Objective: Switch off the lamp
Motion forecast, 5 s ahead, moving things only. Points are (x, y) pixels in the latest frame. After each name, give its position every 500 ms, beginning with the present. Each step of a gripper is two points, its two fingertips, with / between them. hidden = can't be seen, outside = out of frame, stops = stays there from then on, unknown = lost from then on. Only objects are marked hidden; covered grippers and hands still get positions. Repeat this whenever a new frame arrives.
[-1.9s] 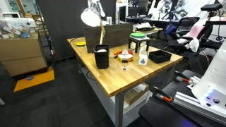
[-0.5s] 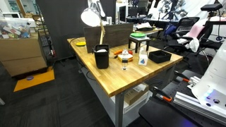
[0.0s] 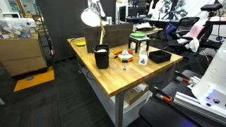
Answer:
gripper: (153, 9)/(148, 10) (145, 16)/(140, 18) (144, 16)/(139, 18) (141, 21)/(136, 23) (133, 25)/(128, 28) (131, 26)/(127, 28) (129, 27)/(125, 30) (124, 32)/(120, 35) (123, 32)/(119, 35) (123, 33)/(119, 36) (121, 39)/(117, 42)

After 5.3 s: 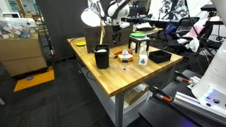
gripper: (119, 42)/(116, 44) (117, 45)/(115, 46) (116, 48)/(116, 48) (116, 49)/(116, 49) (116, 50)/(116, 50) (116, 50)/(116, 50) (116, 53)/(116, 53) (116, 54)/(116, 54) stops

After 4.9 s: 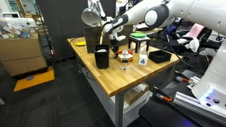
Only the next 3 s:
gripper: (117, 55)/(117, 55) (116, 53)/(116, 53) (114, 48)/(114, 48) (117, 47)/(117, 47) (121, 48)/(121, 48) (124, 46)/(124, 46) (129, 46)/(129, 46)

